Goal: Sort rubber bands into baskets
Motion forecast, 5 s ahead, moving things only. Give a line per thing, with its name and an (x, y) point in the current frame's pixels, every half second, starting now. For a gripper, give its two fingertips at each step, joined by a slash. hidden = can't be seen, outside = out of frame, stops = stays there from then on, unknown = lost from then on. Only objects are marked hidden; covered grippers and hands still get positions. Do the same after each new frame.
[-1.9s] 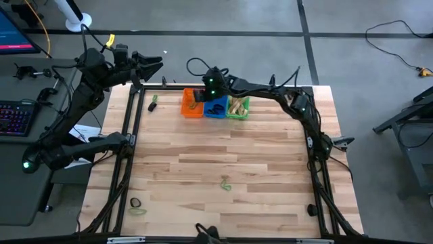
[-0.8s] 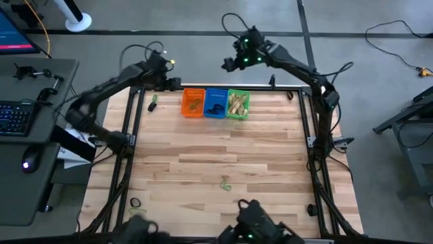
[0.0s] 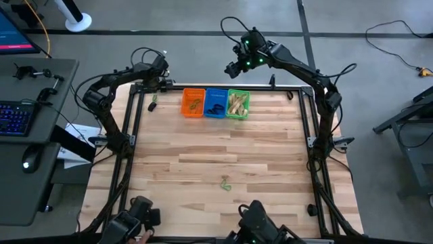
green rubber band: (155, 98) (155, 98) (155, 98) (155, 98) hidden hidden hidden hidden (196, 107) stops
robot's left gripper: (151, 92)/(159, 91) (150, 95)/(157, 95) (154, 97)/(158, 97) (154, 98)/(154, 98) (172, 80)/(172, 80) (193, 92)/(193, 92) (193, 95)/(198, 97) (194, 107)/(199, 112) (190, 129)/(191, 133) (190, 124)/(191, 127) (190, 122)/(191, 124)
robot's right gripper: (225, 71)/(231, 68) (226, 70)/(232, 66) (227, 73)/(233, 70) (226, 78)/(231, 74) (228, 70)/(233, 66) (235, 62)/(240, 58) (234, 65)/(239, 61) (230, 110)/(235, 104) (233, 177)/(236, 169) (230, 194)/(227, 184) (226, 192)/(226, 182)

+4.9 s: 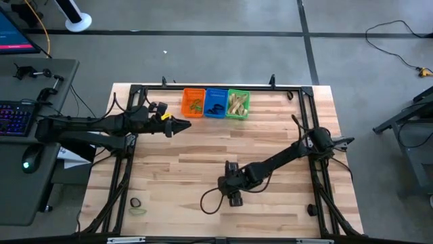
robot's left gripper: (190, 122)/(191, 124) (190, 122)/(191, 125) (183, 103)/(181, 106) (170, 94)/(166, 97) (173, 96)/(170, 99) (178, 98)/(176, 101) (184, 106)/(183, 109) (175, 151)/(177, 160) (155, 197)/(152, 206) (144, 208)/(142, 218) (142, 206)/(142, 215)
robot's right gripper: (226, 193)/(225, 183) (226, 190)/(228, 181) (227, 179)/(227, 179) (200, 127)/(200, 127) (193, 107)/(193, 107) (192, 104)/(194, 103) (194, 99)/(202, 94) (231, 92)/(238, 84) (259, 120)/(266, 115) (259, 131)/(265, 126) (257, 129)/(264, 124)

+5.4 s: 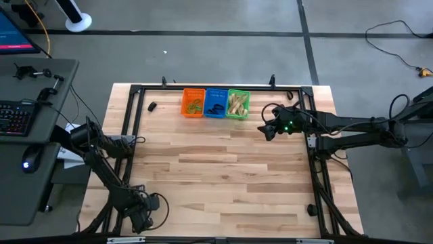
robot's left gripper: (144, 210)/(144, 211) (167, 195)/(167, 195) (192, 110)/(192, 110) (195, 98)/(195, 99) (195, 91)/(200, 94) (199, 78)/(203, 82) (176, 76)/(178, 81) (174, 77)/(176, 82) (174, 78)/(176, 82) (175, 70)/(177, 75) (184, 73)/(187, 77)
robot's right gripper: (258, 128)/(264, 123) (258, 128)/(264, 123) (252, 120)/(257, 117) (253, 109)/(259, 109) (255, 106)/(262, 107) (274, 98)/(284, 95) (283, 95)/(292, 95) (280, 98)/(288, 98) (286, 99)/(287, 99) (264, 88)/(264, 88) (218, 100)/(218, 100)

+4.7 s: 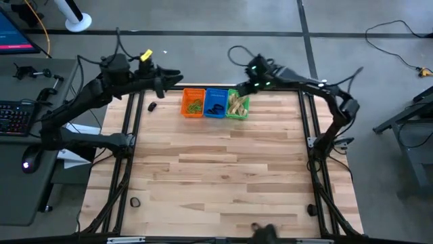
black rubber band: (312, 210) (312, 210) (312, 210) (312, 210) (312, 210) (312, 210) (312, 210) (298, 204) hidden hidden (220, 104)
robot's left gripper: (180, 71)/(183, 76) (184, 73)/(187, 77) (184, 73)/(187, 77) (183, 71)/(187, 76) (192, 74)/(196, 79) (193, 74)/(197, 80) (193, 75)/(197, 79) (193, 72)/(197, 77) (190, 73)/(193, 79) (187, 88)/(190, 94) (183, 90)/(188, 95)
robot's right gripper: (241, 91)/(241, 91) (217, 101)/(217, 101) (214, 102)/(221, 100) (254, 142)/(260, 134) (300, 198)/(312, 193) (306, 210)/(315, 201) (311, 213)/(316, 203) (308, 211)/(308, 210) (243, 154)/(243, 154) (213, 101)/(213, 101) (215, 99)/(222, 94)

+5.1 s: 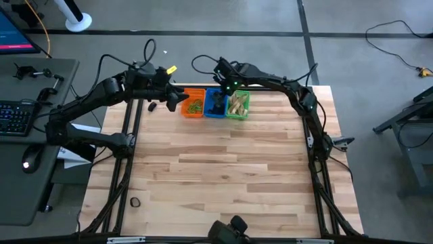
black rubber band: (152, 106) (152, 106) (152, 106) (152, 106) hidden hidden hidden (216, 102) stops
robot's left gripper: (184, 90)/(188, 96) (169, 99)/(177, 103) (145, 99)/(153, 103) (146, 103)/(153, 107) (150, 105)/(150, 105) (180, 85)/(180, 85) (211, 93)/(211, 94) (209, 94)/(215, 98) (183, 147)/(186, 155) (141, 187)/(136, 197) (139, 192)/(134, 202)
robot's right gripper: (215, 99)/(222, 94) (229, 88)/(236, 82) (226, 92)/(232, 85) (225, 95)/(231, 88) (225, 97)/(231, 89) (242, 92)/(250, 84) (248, 89)/(256, 81) (246, 92)/(255, 83) stops

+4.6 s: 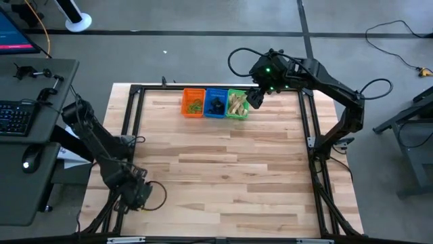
robot's left gripper: (138, 189)/(134, 200) (140, 191)/(135, 201) (140, 191)/(138, 196) (154, 185)/(154, 185) (149, 188)/(149, 190) (137, 191)/(135, 201) (141, 193)/(139, 203) (155, 171)/(155, 171) (209, 106)/(209, 106) (221, 95)/(223, 97) (217, 103)/(221, 108)

